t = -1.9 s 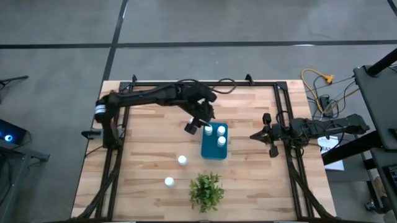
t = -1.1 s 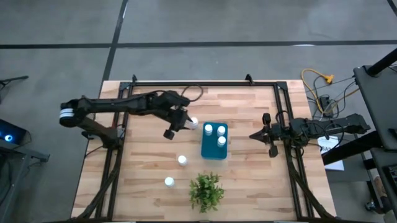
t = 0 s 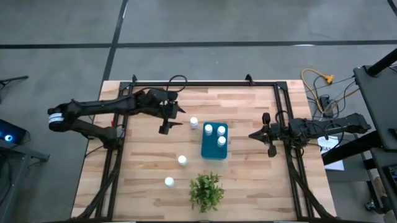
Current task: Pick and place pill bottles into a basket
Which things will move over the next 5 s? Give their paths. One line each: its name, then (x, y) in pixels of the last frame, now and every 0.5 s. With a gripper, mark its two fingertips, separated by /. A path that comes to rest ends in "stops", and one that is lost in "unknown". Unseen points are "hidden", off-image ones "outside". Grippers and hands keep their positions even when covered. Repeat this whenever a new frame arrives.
robot's left gripper: (185, 113)/(183, 123) (190, 113)/(187, 122) (194, 114)/(191, 123) (195, 113)/(192, 122) (195, 116)/(192, 125) (197, 117)/(194, 125) (197, 116)/(194, 125) (197, 117)/(194, 126) (198, 117)/(195, 125) (198, 118)/(195, 127) (198, 121)/(196, 126)

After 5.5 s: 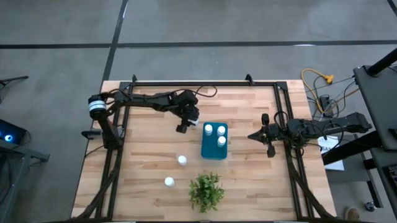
white pill bottle: (194, 120) (198, 126) (203, 133) (208, 137) (210, 140) stops
robot's left gripper: (198, 119)/(196, 124) (205, 123)/(202, 128) (209, 132)/(205, 137) (213, 135)/(209, 140) (214, 138)/(210, 142) (214, 139)/(210, 144) (214, 140)/(211, 144) (214, 139)/(211, 143) (214, 138)/(210, 144) (215, 136)/(211, 142) (209, 128)/(205, 135)

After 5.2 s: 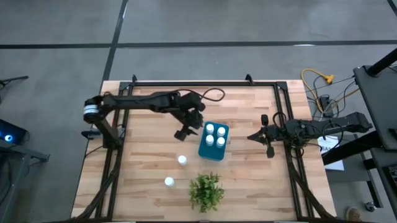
robot's left gripper: (202, 127)/(198, 134) (190, 138)/(186, 145) (188, 146)/(184, 153) (183, 151)/(179, 157) (184, 150)/(177, 160) (191, 147)/(185, 158) (188, 149)/(182, 159) (186, 148)/(179, 161) (188, 151)/(180, 164) (189, 154)/(180, 167) (188, 155)/(180, 167)

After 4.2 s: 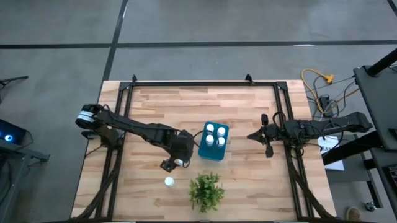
robot's left gripper: (189, 153)/(180, 165) (188, 155)/(180, 167) (189, 156)/(181, 168) (188, 156)/(180, 168) (186, 156)/(180, 166) (188, 157)/(182, 167) (188, 157)/(182, 167) (187, 159)/(183, 165) (188, 157)/(184, 163) (198, 148)/(194, 154) (205, 142)/(200, 148)

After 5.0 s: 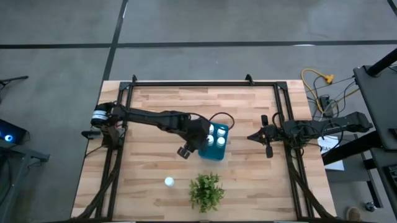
white pill bottle: (220, 142) (216, 141) (215, 142) (216, 142) (216, 141) (215, 141) (215, 142) stops
robot's left gripper: (205, 142)/(200, 148) (207, 146)/(202, 151) stops

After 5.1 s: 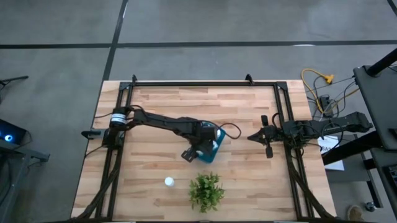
robot's left gripper: (206, 147)/(199, 155) (206, 140)/(199, 149) (198, 132)/(193, 142) (184, 132)/(183, 136) (173, 133)/(173, 133) (169, 136)/(169, 136) (164, 139)/(164, 139) (161, 139)/(161, 139) stops
robot's right gripper: (247, 138)/(247, 138) (247, 138)/(247, 138) (247, 138)/(247, 138) (247, 135)/(247, 135) (247, 132)/(247, 132) (247, 132)/(247, 132) (247, 132)/(247, 132) (247, 131)/(247, 131) (247, 131)/(247, 131) (247, 131)/(247, 131) (247, 127)/(247, 127)

